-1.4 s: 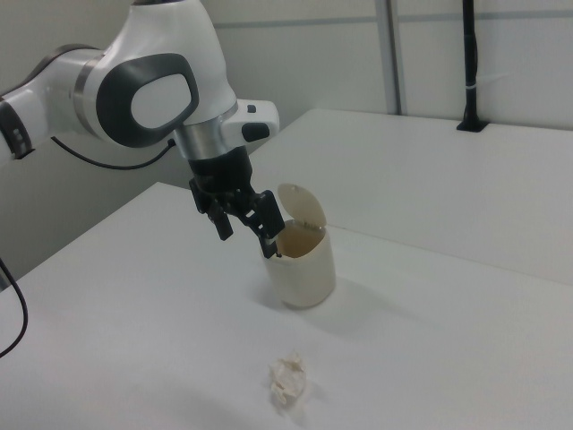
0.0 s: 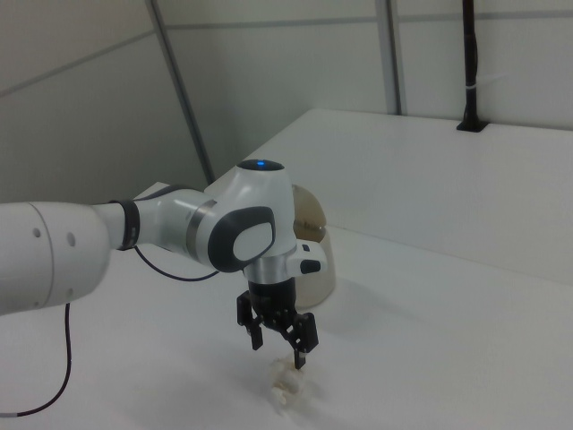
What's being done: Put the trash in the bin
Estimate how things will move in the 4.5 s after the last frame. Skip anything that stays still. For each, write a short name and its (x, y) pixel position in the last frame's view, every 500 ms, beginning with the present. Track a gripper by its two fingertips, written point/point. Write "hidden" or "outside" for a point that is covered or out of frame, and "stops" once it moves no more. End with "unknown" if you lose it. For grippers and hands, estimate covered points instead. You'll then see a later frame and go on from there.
crumpled white paper: (288, 380) (289, 369) (290, 358) (288, 303) (286, 245) hidden hidden hidden hidden hidden
gripper: (300, 365)/(260, 348) (294, 373)/(270, 363) (282, 366)/(279, 365) (284, 301)/(283, 300) (279, 223)/(277, 223) (297, 225)/(282, 223) (300, 239)/(264, 233) (262, 258)/(220, 245) (245, 261)/(206, 246) (251, 260)/(211, 245)

